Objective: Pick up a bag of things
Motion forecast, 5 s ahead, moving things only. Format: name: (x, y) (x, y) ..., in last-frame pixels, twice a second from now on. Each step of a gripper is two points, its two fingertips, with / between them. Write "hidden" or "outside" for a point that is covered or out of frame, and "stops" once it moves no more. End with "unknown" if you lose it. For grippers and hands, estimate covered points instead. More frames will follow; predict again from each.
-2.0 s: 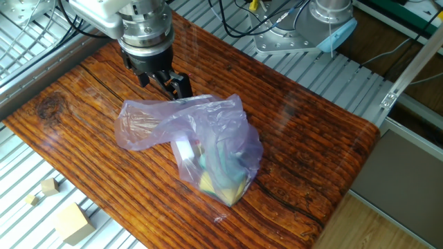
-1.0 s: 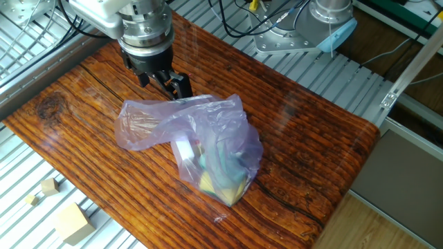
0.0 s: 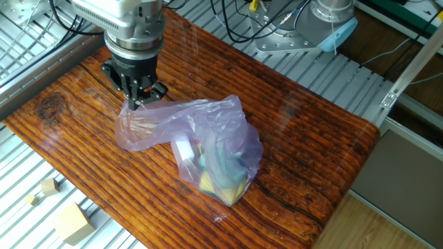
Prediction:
purple plastic bag of items: (202, 142) (202, 142) (202, 142) (202, 142) (201, 143) (201, 143) (201, 143) (200, 145) (198, 146) (195, 147) (194, 148)
gripper: (135, 105)/(134, 105) (135, 104)/(135, 104) (156, 97)/(155, 96) (181, 117)/(181, 117) (189, 126)/(186, 125) (208, 131)/(179, 124) (216, 134)/(181, 133) (217, 137)/(179, 137) (213, 147)/(176, 145) (208, 157)/(171, 153) (203, 164)/(167, 159)

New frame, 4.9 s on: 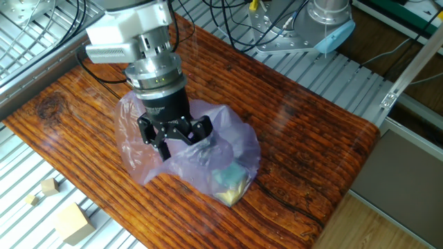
purple plastic bag of items: (194, 147) (193, 148) (193, 150) (194, 151) (195, 151) (192, 151) (189, 150) (184, 148) (175, 142) (169, 137) (163, 131)
gripper: (205, 162)/(169, 157) (201, 167)/(166, 162) (200, 170)/(166, 164) (199, 157)/(167, 150) (193, 145)/(166, 139) (185, 142)/(171, 139) (177, 138)/(177, 137) (174, 135)/(174, 135) (168, 129)/(168, 129) (165, 120)/(164, 120) (162, 111)/(162, 111)

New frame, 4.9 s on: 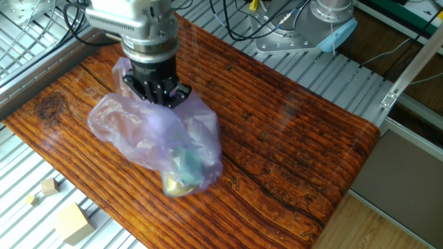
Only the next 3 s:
purple plastic bag of items: (163, 132) (159, 125) (159, 118) (159, 111) (162, 101) (164, 92) (165, 89)
gripper: (162, 112)/(162, 112) (161, 102)/(161, 102) (161, 92)/(161, 92) (163, 84)/(163, 84) (165, 74)/(164, 74) (168, 64)/(167, 64) (171, 56)/(171, 56)

